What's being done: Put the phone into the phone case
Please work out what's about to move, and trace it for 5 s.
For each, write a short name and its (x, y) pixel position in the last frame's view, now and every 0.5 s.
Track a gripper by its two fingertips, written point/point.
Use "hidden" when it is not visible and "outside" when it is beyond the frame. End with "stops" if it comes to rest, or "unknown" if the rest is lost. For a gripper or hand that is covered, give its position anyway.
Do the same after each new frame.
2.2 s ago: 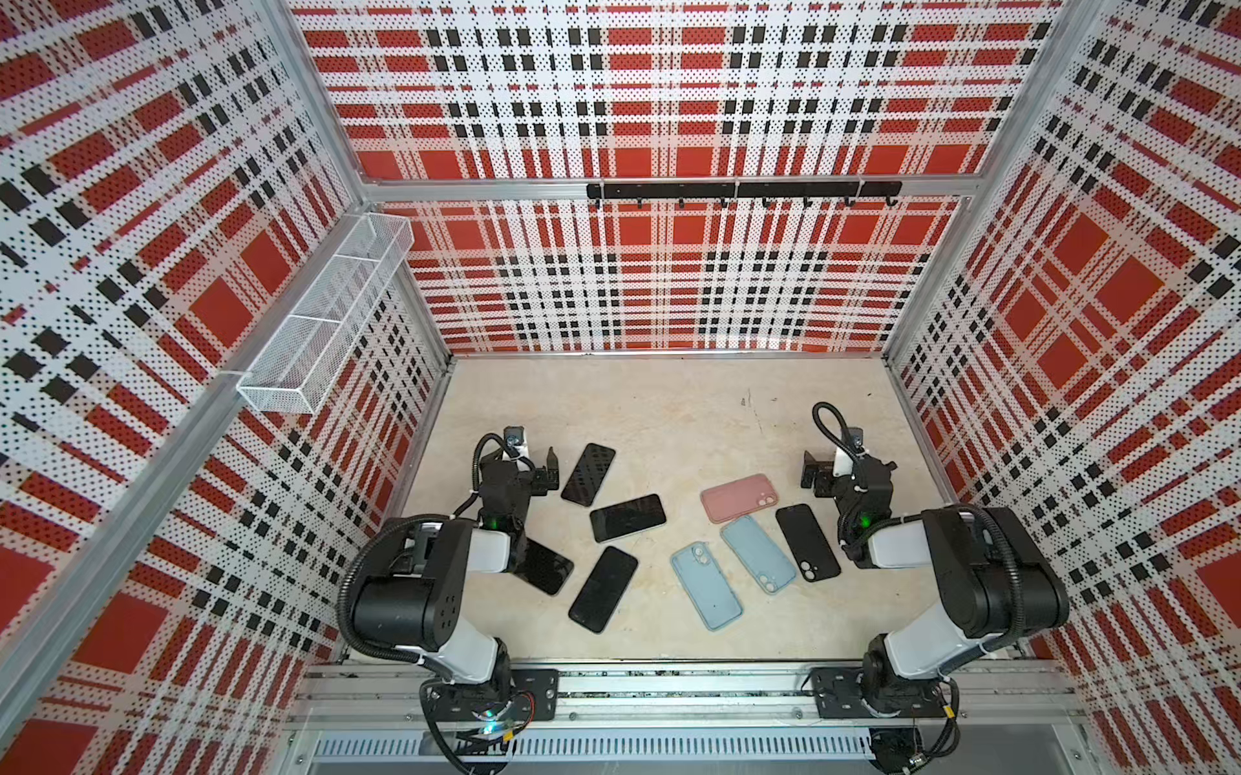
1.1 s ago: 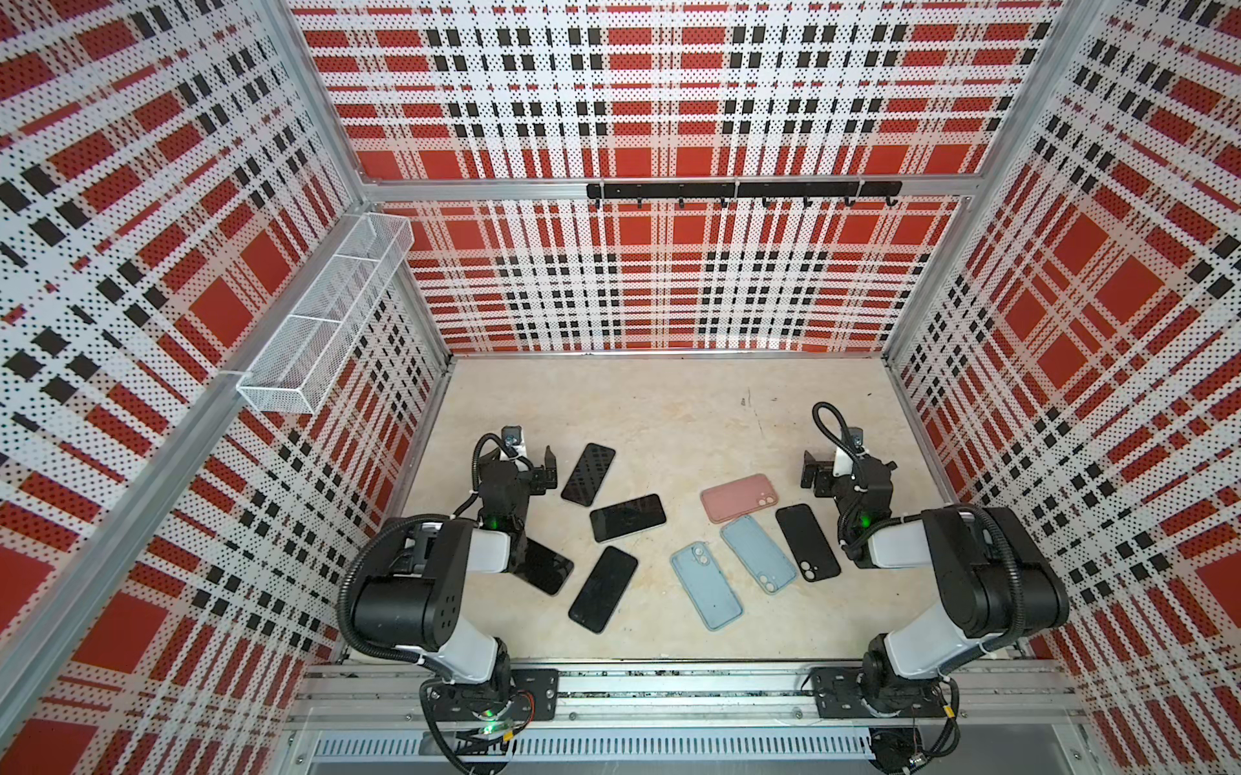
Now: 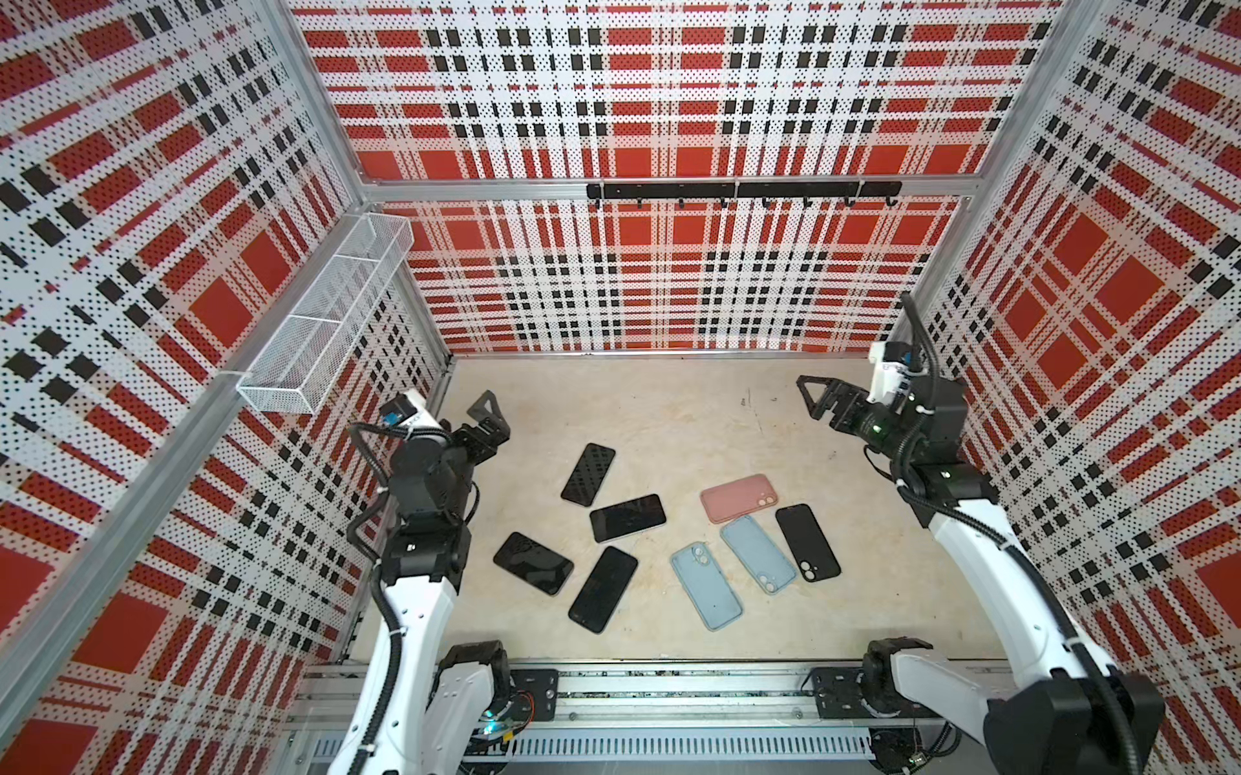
black smartphone: (628, 517) (628, 517) (628, 517) (628, 517) (629, 517) (630, 514) (630, 508) (631, 503) (642, 489) (671, 457) (740, 456)
robot's left gripper: (448, 420)/(489, 395) (532, 487)/(573, 467) (574, 519)/(610, 495) (584, 533)/(613, 507) (593, 529)/(613, 509) (596, 527)/(614, 509) (597, 526)/(614, 508) (603, 525)/(620, 508) (597, 519)/(620, 498) (591, 436)/(635, 453) (635, 441)/(673, 485)
robot's right gripper: (798, 381)/(831, 391) (689, 453)/(726, 454) (652, 491)/(688, 495) (648, 500)/(682, 506) (641, 506)/(672, 514) (640, 506)/(665, 514) (646, 502)/(663, 508) (644, 498)/(651, 499) (654, 495)/(656, 496) (690, 448)/(692, 448) (759, 445)/(761, 446)

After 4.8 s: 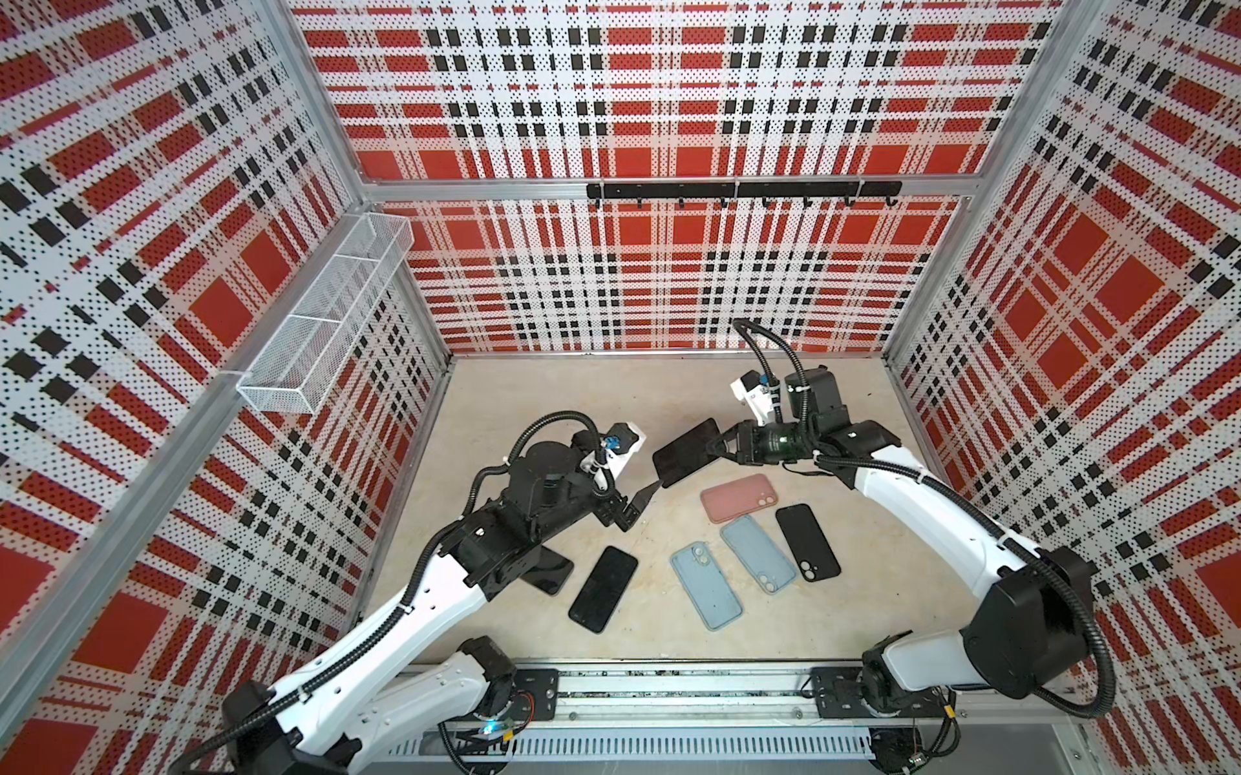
black smartphone: (688, 451) (818, 463) (890, 485) (908, 509) (908, 515) (904, 514) (900, 510) (883, 462) (796, 451) (731, 447) (705, 446)
black phone case: (809, 542) (809, 542) (809, 542) (809, 542) (809, 542) (813, 542) (822, 541) (779, 444) (695, 444) (660, 456) (658, 459)
robot's left gripper: (619, 439)/(658, 482) (687, 429)/(726, 472) (780, 452)/(808, 492) (803, 481)/(820, 507) (799, 495)/(812, 514) (799, 506)/(803, 511) (802, 504)/(802, 504) (767, 413)/(767, 413) (646, 434)/(646, 434) (621, 454)/(621, 454) (622, 456)/(630, 454)
robot's right gripper: (710, 447)/(712, 448) (836, 458)/(840, 459) (901, 483)/(905, 485) (915, 503)/(920, 505) (914, 508)/(918, 510) (911, 508)/(916, 510) (910, 508)/(914, 510) (902, 464)/(906, 466) (819, 448)/(822, 450) (737, 445)/(740, 446) (719, 442)/(721, 443)

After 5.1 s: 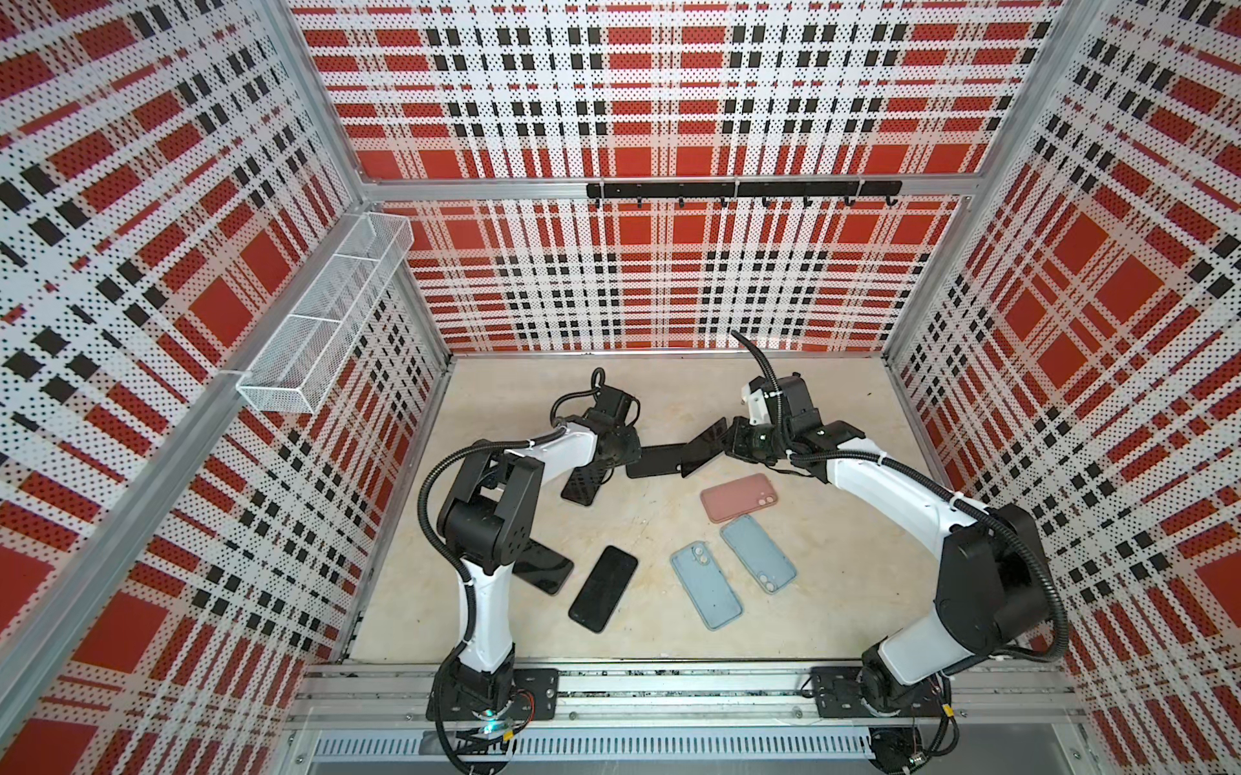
black smartphone: (702, 446) (681, 443) (667, 446) (664, 446) (660, 449) (659, 449) (659, 449) (663, 451) (666, 454) (669, 457) (675, 459)
robot's left gripper: (620, 455)/(632, 451) (596, 447)/(634, 434) (614, 463)/(645, 445) (617, 468)/(647, 448) (622, 461)/(650, 441) (626, 455)/(654, 436) (628, 452)/(656, 433) (627, 461)/(656, 441) (627, 463)/(656, 443) stops
robot's right gripper: (717, 442)/(720, 443) (695, 438)/(698, 439) (680, 439)/(682, 440) (678, 440)/(680, 441) (682, 444)/(684, 445) (679, 445)/(681, 446) (679, 446)/(680, 447) (681, 452)/(683, 453) (680, 456)/(686, 459) (678, 463)/(688, 467) (675, 461)/(699, 465)

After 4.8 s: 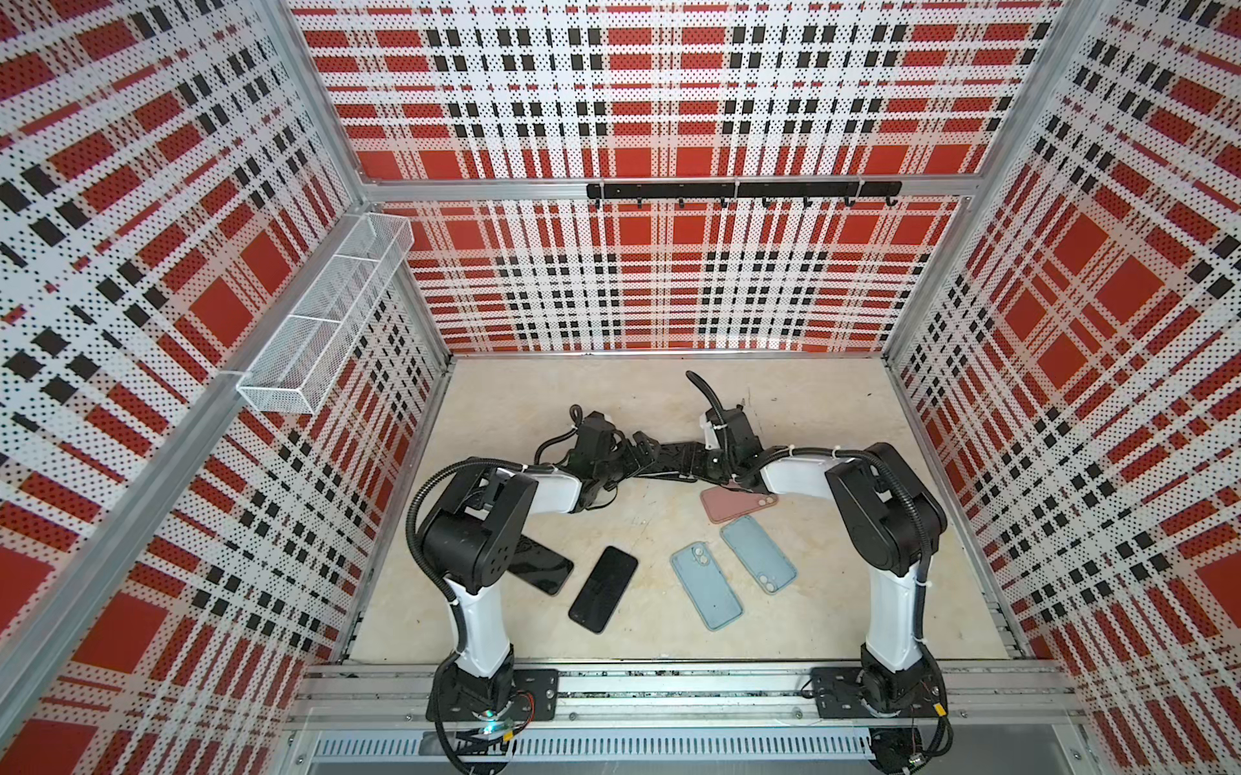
black smartphone: (669, 457) (684, 462) (697, 466) (703, 467) (704, 468) (704, 469) (694, 469) (681, 469) stops
black phone case: (665, 463) (683, 466) (697, 468) (703, 469) (704, 470) (704, 471) (694, 471) (681, 471) stops
robot's left gripper: (630, 466)/(659, 446) (635, 472)/(664, 451) (637, 473)/(662, 454) (646, 476)/(668, 460) (657, 474)/(676, 460) (663, 477)/(678, 467) (661, 475)/(673, 468) (633, 474)/(644, 467) (624, 473)/(640, 462) (631, 464)/(650, 459) (633, 463)/(647, 462)
robot's right gripper: (674, 461)/(692, 467) (680, 459)/(713, 463) (692, 464)/(730, 464) (701, 464)/(742, 462) (713, 455)/(752, 454) (710, 464)/(738, 464) (711, 470)/(732, 471) (691, 471)/(712, 470) stops

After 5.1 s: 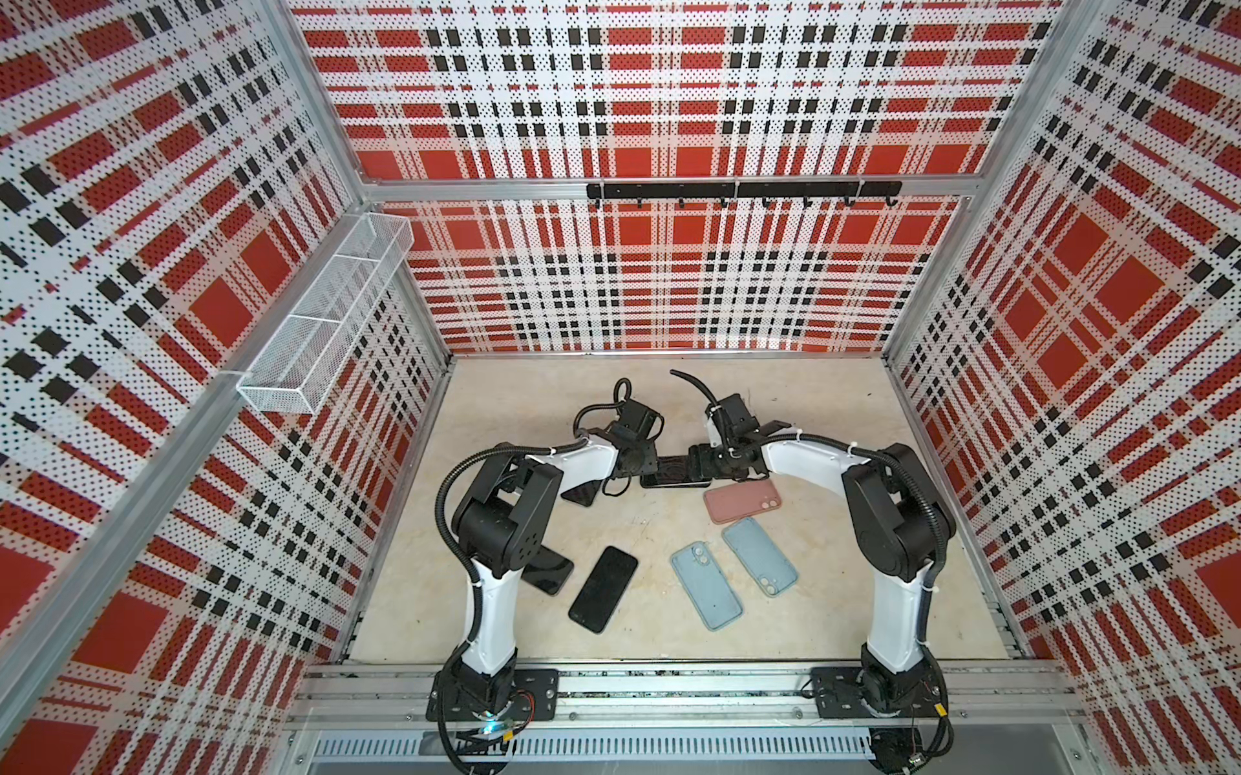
robot's right gripper: (688, 469)/(717, 468) (691, 471)/(713, 470) (692, 471)/(703, 470) (691, 469)/(699, 469) (683, 469)/(707, 468) (684, 465)/(708, 469) (679, 465)/(698, 472) (677, 459)/(692, 466) (677, 454)/(685, 458) (682, 457)/(684, 458) (691, 445)/(693, 446)

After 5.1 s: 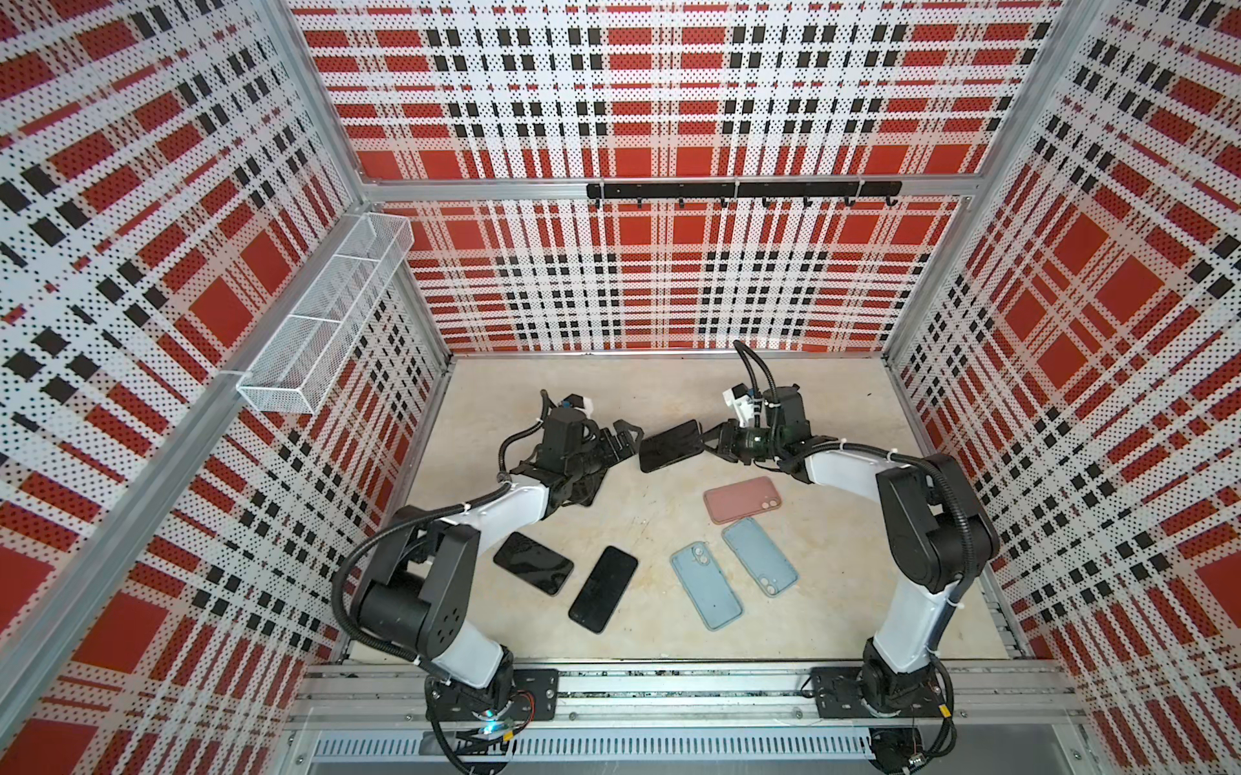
black smartphone: (671, 446) (673, 431) (673, 421) (673, 410) (673, 406) (674, 401) (681, 401) stops
black phone case: (671, 446) (673, 433) (673, 421) (673, 410) (673, 406) (674, 401) (681, 401) stops
robot's left gripper: (608, 449)/(640, 432) (611, 437)/(635, 423) (637, 424)/(646, 415) (643, 422)/(651, 414) (654, 420)/(657, 418) (655, 411)/(656, 410) (662, 412)/(662, 412) (663, 413)/(663, 412) (667, 417)/(668, 416) (667, 418)/(668, 417) (660, 401)/(661, 400)
robot's right gripper: (695, 440)/(697, 442) (708, 420)/(710, 421) (708, 409)/(708, 410) (706, 407)/(706, 408) (706, 408)/(707, 409) (706, 396)/(706, 402) (706, 382)/(705, 386) (705, 380)/(705, 382) (706, 375)/(705, 379) (706, 377)/(706, 378) (711, 378)/(712, 386)

